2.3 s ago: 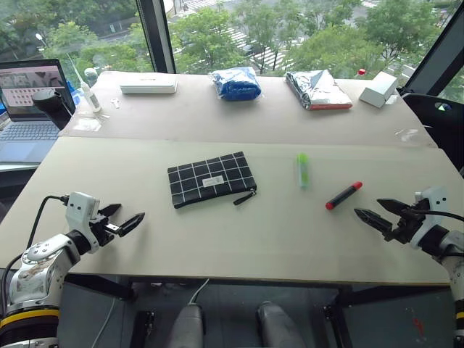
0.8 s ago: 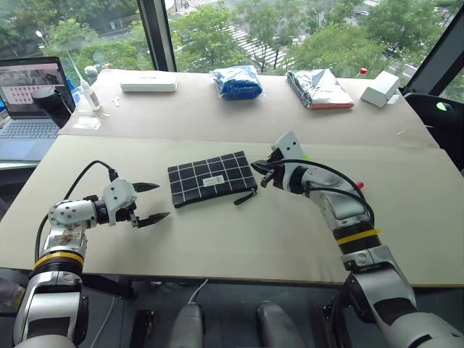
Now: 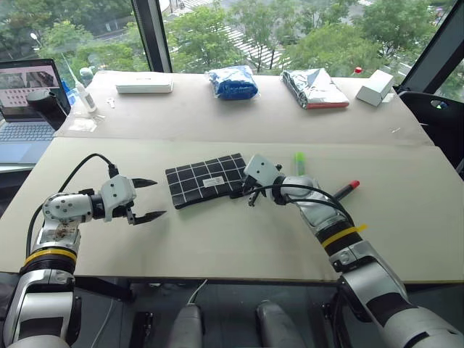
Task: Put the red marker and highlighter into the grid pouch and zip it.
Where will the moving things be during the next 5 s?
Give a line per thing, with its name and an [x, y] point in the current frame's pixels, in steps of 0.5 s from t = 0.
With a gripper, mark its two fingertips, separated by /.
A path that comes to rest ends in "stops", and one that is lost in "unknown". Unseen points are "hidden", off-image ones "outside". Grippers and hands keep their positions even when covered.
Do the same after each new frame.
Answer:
black grid pouch: [210, 181] [212, 181] [210, 180] [208, 179] [208, 180] [207, 172] [208, 167] [217, 162] [215, 160] [218, 166] [220, 172]
left gripper: [157, 183]/[167, 211] [168, 181]/[174, 212] [185, 174]/[192, 204] [186, 190]/[188, 198] [186, 196]/[186, 199] [181, 189]/[183, 192] [181, 185]/[184, 188] [189, 175]/[192, 179] [192, 180]/[195, 183] stops
right gripper: [230, 195]/[232, 192] [231, 196]/[233, 193] [228, 197]/[230, 194] [225, 198]/[228, 195] [225, 200]/[232, 187] [244, 171]/[256, 159] [244, 178]/[261, 171] [235, 181]/[252, 175] [235, 165]/[249, 157] [229, 176]/[238, 171] [222, 188]/[227, 184]

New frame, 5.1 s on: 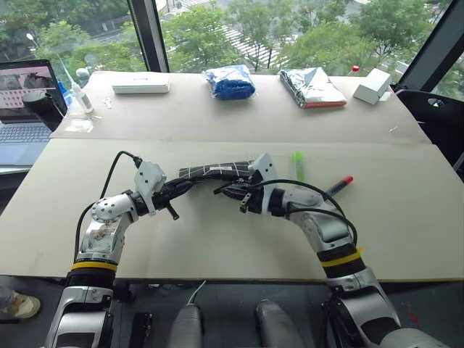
black grid pouch: [220, 173] [222, 171] [220, 165] [221, 164] [223, 165] [224, 166] [224, 166] [222, 166] stops
right gripper: [221, 190]/[225, 187] [201, 186]/[205, 183] [189, 189]/[201, 178] [221, 213]/[231, 192] [271, 195]/[286, 181] [301, 187]/[322, 183] [322, 182]/[344, 184] [323, 184]/[344, 186] [315, 191]/[334, 193] [327, 194]/[334, 193] [331, 186]/[337, 186]

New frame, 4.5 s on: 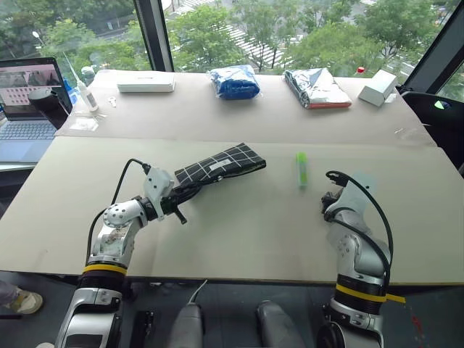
black grid pouch: [220, 165] [219, 165] [220, 166] [221, 166] [222, 166] [219, 166] [225, 171] [230, 176] [236, 180] [234, 183] [231, 183]
red-capped black marker: hidden [334, 184] [292, 165] [272, 175] [254, 177] hidden hidden hidden hidden hidden hidden
green highlighter: [302, 170] [302, 170] [302, 170] [302, 170] [302, 170] [302, 170] [302, 170] [302, 170] [302, 170] [293, 167] [294, 154]
left gripper: [199, 183]/[202, 186] [198, 182]/[201, 185] [198, 182]/[201, 185] [199, 182]/[202, 185] [199, 183]/[202, 186] [198, 185]/[201, 188] [201, 185]/[203, 189] [203, 186]/[205, 189] [205, 186]/[207, 190] [204, 191]/[207, 195] [204, 197]/[206, 201]
right gripper: [327, 194]/[334, 193] [331, 186]/[337, 186] [298, 172]/[302, 166] [280, 180]/[283, 172] [257, 181]/[260, 173] [231, 180]/[233, 172] [252, 177]/[260, 171] [273, 174]/[287, 171] [288, 174]/[308, 172] [291, 175]/[302, 171] [297, 170]/[308, 159]

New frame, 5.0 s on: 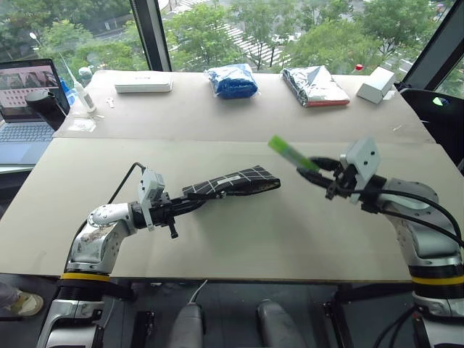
black grid pouch: [231, 183] [232, 183] [231, 186] [221, 182] [217, 181] [220, 185] [226, 189] [234, 191] [242, 194] [244, 194] [240, 192]
green highlighter: [294, 154] [279, 199] [268, 199] [241, 195] [234, 188] [237, 185] [239, 186] hidden hidden hidden hidden
left gripper: [204, 197]/[206, 201] [205, 199]/[207, 203] [206, 202]/[209, 205] [206, 203]/[208, 207] [206, 204]/[207, 208] [207, 203]/[208, 208] [209, 203]/[210, 208] [213, 205]/[215, 209] [218, 206]/[219, 210] stops
right gripper: [297, 170]/[308, 159] [286, 211]/[293, 198] [277, 209]/[283, 194] [242, 202]/[248, 188] [233, 193]/[237, 181] [238, 190]/[241, 177] [246, 190]/[250, 173] [262, 185]/[268, 164] [278, 181]/[286, 156] [257, 230]/[264, 210] [229, 223]/[242, 206]

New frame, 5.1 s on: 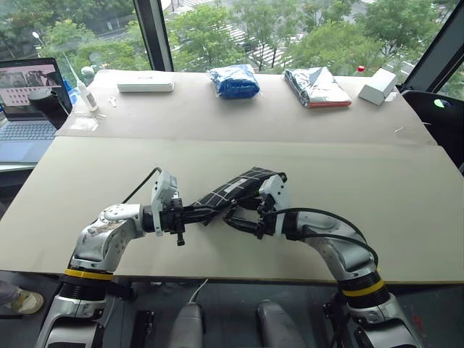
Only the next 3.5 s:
black grid pouch: [239, 191] [236, 193] [238, 194] [238, 194] [241, 194] [262, 197] [261, 200] [260, 202]
left gripper: [218, 208]/[220, 212] [218, 209]/[219, 212] [216, 208]/[218, 212] [216, 208]/[218, 212] [220, 210]/[221, 214] [232, 201]/[233, 206] [196, 196]/[205, 201] [167, 192]/[182, 198]
right gripper: [223, 220]/[238, 203] [227, 211]/[230, 207] [264, 204]/[267, 201] [283, 201]/[285, 199] [299, 214]/[307, 203] [329, 228]/[337, 215] [332, 212]/[342, 200] [335, 199]/[347, 189]

